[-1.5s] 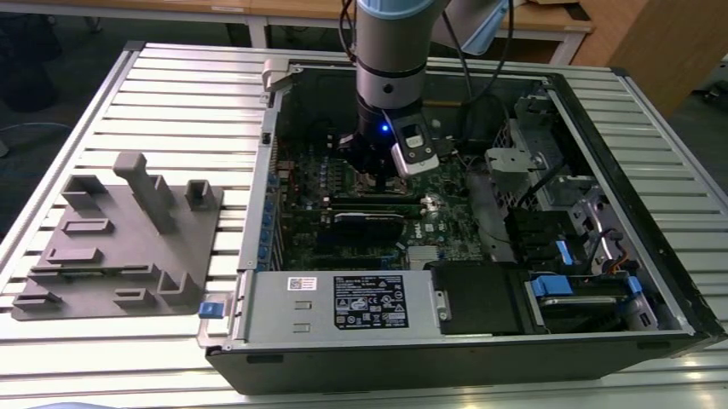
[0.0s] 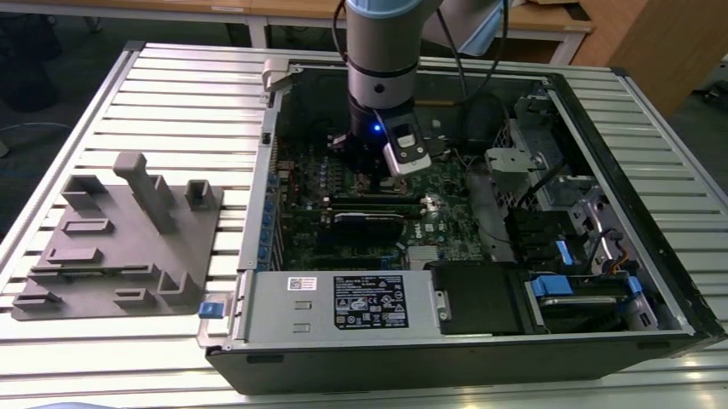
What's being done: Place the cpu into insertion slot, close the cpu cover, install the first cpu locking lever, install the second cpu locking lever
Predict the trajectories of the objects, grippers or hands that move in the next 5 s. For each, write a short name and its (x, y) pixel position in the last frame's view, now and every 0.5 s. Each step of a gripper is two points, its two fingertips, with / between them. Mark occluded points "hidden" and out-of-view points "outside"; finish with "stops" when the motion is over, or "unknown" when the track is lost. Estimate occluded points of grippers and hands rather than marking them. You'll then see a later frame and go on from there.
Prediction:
gripper: (375, 188)/(375, 188) (370, 188)/(370, 188) (370, 190)/(369, 190) (367, 191)/(367, 191) (363, 192)/(363, 192) stops

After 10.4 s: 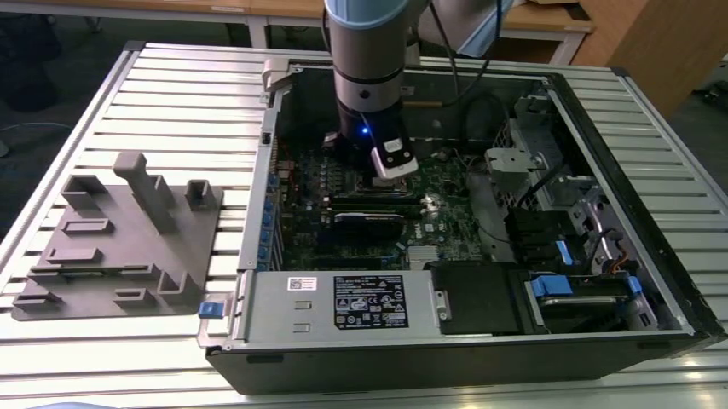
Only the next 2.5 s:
gripper: (369, 183)/(368, 182) (377, 179)/(376, 179) (376, 169)/(376, 169) (380, 169)/(380, 169) stops

